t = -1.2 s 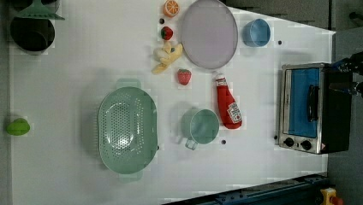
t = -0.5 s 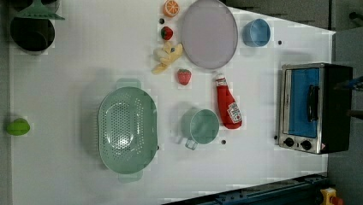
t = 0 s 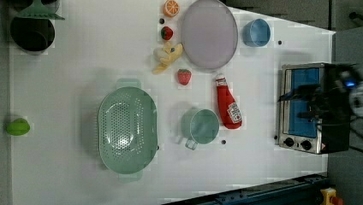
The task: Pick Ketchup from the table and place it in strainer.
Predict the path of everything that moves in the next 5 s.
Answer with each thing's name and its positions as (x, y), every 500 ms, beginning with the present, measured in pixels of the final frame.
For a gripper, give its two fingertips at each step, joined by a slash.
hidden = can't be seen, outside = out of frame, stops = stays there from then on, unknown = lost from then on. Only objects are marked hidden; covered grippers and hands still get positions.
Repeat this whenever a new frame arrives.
red ketchup bottle: (228, 105) (228, 105) (228, 105) (228, 104) (231, 103) (240, 103) (265, 91) (239, 97) (192, 111) (146, 125) (137, 127)
robot gripper: (278, 100)/(297, 116) (259, 105)/(279, 113) (239, 110)/(260, 112) (227, 115)/(246, 115) (221, 118)/(239, 117) (230, 118)/(247, 116) (258, 110)/(275, 110) (230, 117)/(247, 117) (180, 130)/(197, 131) (129, 144)/(147, 144) (141, 132)/(164, 136)

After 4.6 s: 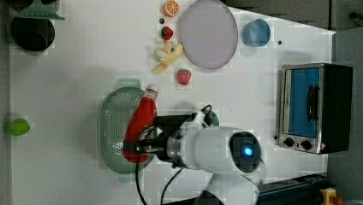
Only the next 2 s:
robot gripper: (123, 146)/(141, 146) (143, 130)/(167, 134) (169, 115)/(197, 124) (257, 106)/(281, 127) (320, 87)/(331, 116)

